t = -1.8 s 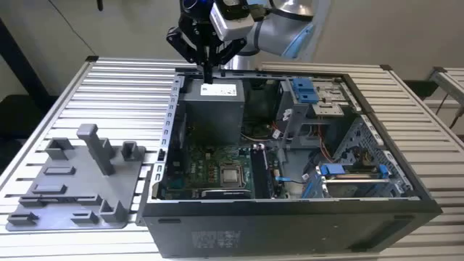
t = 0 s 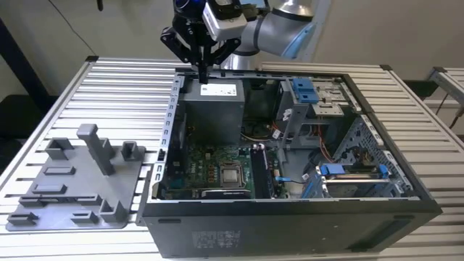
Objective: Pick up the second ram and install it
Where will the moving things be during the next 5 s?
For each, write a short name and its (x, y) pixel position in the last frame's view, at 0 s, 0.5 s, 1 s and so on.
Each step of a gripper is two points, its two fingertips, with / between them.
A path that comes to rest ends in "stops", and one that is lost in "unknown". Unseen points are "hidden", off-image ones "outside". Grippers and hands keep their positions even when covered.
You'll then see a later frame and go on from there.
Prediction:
gripper: (204, 81)/(204, 81) (199, 81)/(199, 81) (195, 81)/(194, 81) (191, 81)/(190, 81) (184, 81)/(183, 81) (176, 81)/(176, 81) (169, 81)/(169, 81) (162, 81)/(162, 81) (155, 81)/(155, 81) (147, 81)/(147, 81) (140, 81)/(139, 81)

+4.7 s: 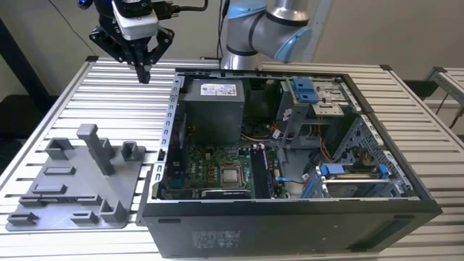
gripper: (144, 81)/(144, 81) (136, 81)/(136, 81) (127, 81)/(127, 81) (119, 82)/(119, 82) (111, 82)/(111, 82) (102, 82)/(102, 82) (93, 83)/(93, 83) (84, 84)/(84, 84) (74, 84)/(74, 84) (64, 84)/(64, 84) (55, 84)/(54, 84)

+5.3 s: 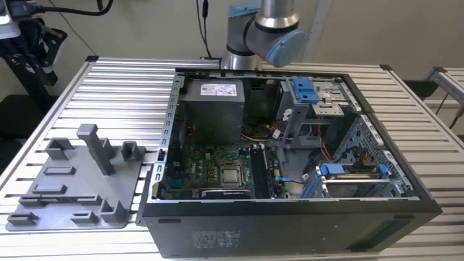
gripper: (50, 84)/(50, 84) (47, 85)/(47, 85) (47, 84)/(47, 84) (46, 86)/(46, 86) (43, 90)/(43, 90) (40, 95)/(39, 95) (35, 100)/(35, 100) (31, 106)/(31, 106) (26, 112)/(26, 112) (21, 119)/(21, 119) (16, 128)/(15, 128)

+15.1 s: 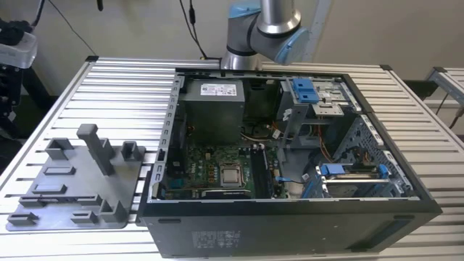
gripper: (12, 138)/(11, 139) (12, 140)/(12, 140) (13, 141)/(13, 141) (14, 142)/(14, 143) (16, 144)/(15, 144) (16, 144)/(15, 144) (16, 144)/(16, 144) (17, 143)/(15, 146) (20, 137)/(10, 151) stops

